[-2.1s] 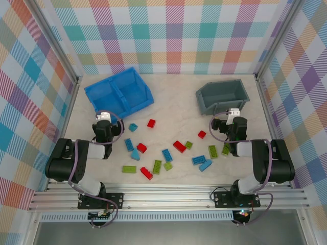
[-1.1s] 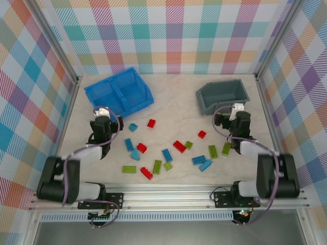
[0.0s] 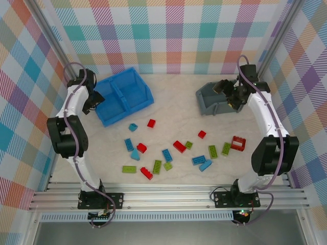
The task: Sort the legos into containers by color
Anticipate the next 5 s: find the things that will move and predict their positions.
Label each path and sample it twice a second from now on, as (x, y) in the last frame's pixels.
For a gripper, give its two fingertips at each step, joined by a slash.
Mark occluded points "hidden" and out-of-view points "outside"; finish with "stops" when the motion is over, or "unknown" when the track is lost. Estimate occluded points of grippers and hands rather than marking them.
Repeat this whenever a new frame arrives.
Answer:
blue two-compartment bin: (119, 96) (119, 93) (130, 93) (144, 99) (155, 103) (156, 100) stops
gray bin: (222, 97) (222, 97) (221, 98) (215, 101) (210, 103) (205, 102) (202, 100) stops
small blue square brick: (133, 127) (133, 127) (133, 127) (133, 129) (132, 131) (132, 134) stops
small red brick: (151, 124) (151, 124) (151, 124) (151, 128) (151, 132) (151, 135) stops
robot's left gripper: (88, 111)/(98, 103) (96, 108)/(97, 107) (107, 102)/(108, 102) (123, 99)/(123, 99) (127, 109)/(128, 109) (129, 101)/(130, 101) (130, 99)/(131, 99) (126, 97)/(134, 97) (126, 91)/(143, 90) (154, 139)/(169, 144) (157, 157)/(171, 164)
robot's right gripper: (216, 91)/(228, 102) (218, 95)/(230, 105) (223, 98)/(230, 105) (229, 102)/(230, 103) (220, 102)/(222, 102) (216, 99)/(217, 99) (211, 95)/(214, 95) (210, 88)/(220, 90) (223, 92)/(234, 96) (210, 148)/(219, 153) (201, 166)/(210, 171)

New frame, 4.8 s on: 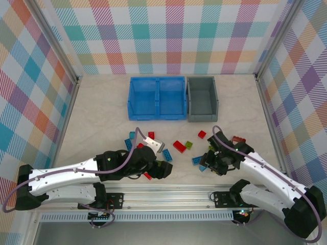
small red brick: (151, 136) (151, 136) (151, 136) (151, 136) hidden hidden (151, 136) (151, 136) hidden hidden (142, 111)
light blue long brick: (205, 165) (206, 166) (207, 166) (210, 156) (204, 114) (199, 108) (197, 109) stops
robot's left gripper: (156, 157)/(170, 165) (156, 156)/(171, 162) (156, 155)/(170, 162) (158, 152)/(173, 158) (165, 128)/(182, 132) (163, 127)/(181, 131) (144, 129)/(160, 129) (144, 137)/(155, 137) (146, 134)/(152, 134) (140, 107)/(145, 106) (136, 110)/(148, 110)
robot's right gripper: (202, 164)/(211, 169) (199, 165)/(207, 170) (202, 166)/(209, 170) (206, 155)/(210, 156) (201, 108)/(204, 109) (197, 106)/(205, 108) (185, 116)/(197, 116) (177, 153)/(189, 149) (175, 152)/(186, 148) (164, 139)/(175, 135) (172, 138)/(184, 137)

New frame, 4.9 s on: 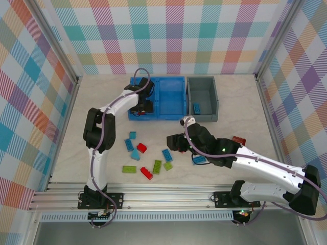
green long brick: hidden (226, 149) (226, 149) (227, 150) (205, 131) (182, 115) (172, 110) stops
robot's left gripper: (136, 111)/(148, 111) (150, 110)/(165, 110) (180, 148)/(194, 153) (179, 145)/(194, 149) (160, 129)/(176, 132) (134, 120)/(150, 119) (133, 125)/(150, 124) (132, 127)/(149, 126) (129, 135)/(145, 134) (131, 145)/(146, 143) (146, 144)/(160, 144)
robot's right gripper: (168, 138)/(180, 135) (212, 137)/(224, 143) (219, 146)/(231, 153) (223, 149)/(229, 153) (200, 126)/(204, 127) (170, 108)/(174, 108) (168, 108)/(176, 109) (183, 92)/(193, 93) (190, 141)/(200, 140) (191, 151)/(204, 153) (195, 152)/(206, 163)

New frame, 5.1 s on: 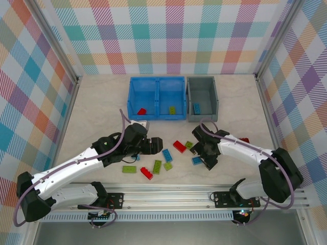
red window frame brick: (243, 144) (243, 144) (243, 144) (243, 144) (243, 144) (243, 144) (243, 144) (243, 144) (222, 132) (189, 112) (155, 92)
blue long brick: (199, 160) (201, 162) (202, 135) (202, 108) (205, 109) stops
robot's left gripper: (146, 144)/(160, 143) (147, 143)/(161, 144) (150, 131)/(164, 130) (155, 130)/(168, 129) (162, 132)/(176, 133) (210, 140)/(220, 141) (231, 141)/(239, 143) (232, 145)/(240, 146) (233, 145)/(237, 145) (230, 142)/(230, 142) (161, 96)/(161, 96)
robot's right gripper: (195, 154)/(205, 165) (199, 160)/(203, 164) (203, 105)/(207, 108) (201, 105)/(207, 106) (202, 98)/(212, 100) (235, 112)/(249, 118) (249, 130)/(262, 138) (250, 133)/(263, 141) (250, 134)/(263, 142) (245, 135)/(258, 142) (213, 120)/(222, 122)

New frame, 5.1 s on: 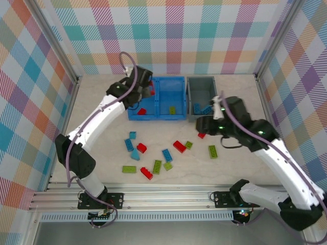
red window frame brick: (148, 88) (147, 92) (148, 94) (149, 97) hidden (149, 97) stops
green long brick: (213, 152) (213, 152) (213, 152) (213, 152) (213, 152) (213, 152) (207, 149) (195, 139) (182, 127) (168, 115) (163, 110)
robot's left gripper: (141, 90)/(141, 90) (141, 91)/(141, 91) (142, 92)/(142, 92) (141, 94)/(147, 94) (136, 88)/(148, 86) (169, 142)/(185, 147) (164, 147)/(180, 150) (135, 130)/(153, 129) (135, 128)/(152, 128) (135, 130)/(152, 130) (126, 129)/(142, 128)
robot's right gripper: (197, 123)/(207, 122) (157, 129)/(167, 126) (154, 125)/(165, 123) (158, 127)/(169, 125) (202, 131)/(215, 134) (204, 148)/(217, 151) (208, 150)/(213, 151) (176, 115)/(181, 115) (165, 107)/(171, 108) (165, 103)/(174, 104) (172, 102)/(182, 102)

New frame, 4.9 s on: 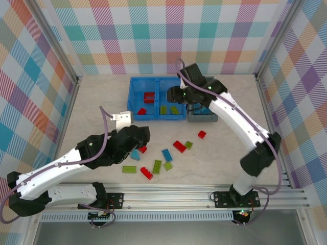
small green square brick: (189, 145) (189, 145) (189, 145) (189, 145) hidden hidden hidden (176, 105) (178, 104) hidden hidden
blue long brick: (167, 155) (167, 155) (167, 155) (167, 155) (167, 155) (167, 155) (167, 155) (167, 155) (167, 155) (169, 151) (172, 143)
robot's left gripper: (127, 130)/(144, 128) (127, 132)/(142, 130) (151, 142)/(163, 141) (183, 138)/(195, 143) (186, 143)/(195, 148) (186, 141)/(190, 144) (172, 103)/(177, 103) (172, 104)/(178, 102) (168, 100)/(177, 98) (140, 117)/(152, 114) (121, 148)/(131, 145)
robot's right gripper: (170, 97)/(180, 97) (182, 125)/(192, 124) (195, 142)/(205, 142) (210, 143)/(222, 145) (212, 144)/(224, 146) (211, 144)/(223, 145) (192, 134)/(204, 134) (190, 132)/(202, 132) (188, 134)/(200, 134) (167, 157)/(180, 153) (162, 158)/(172, 155)

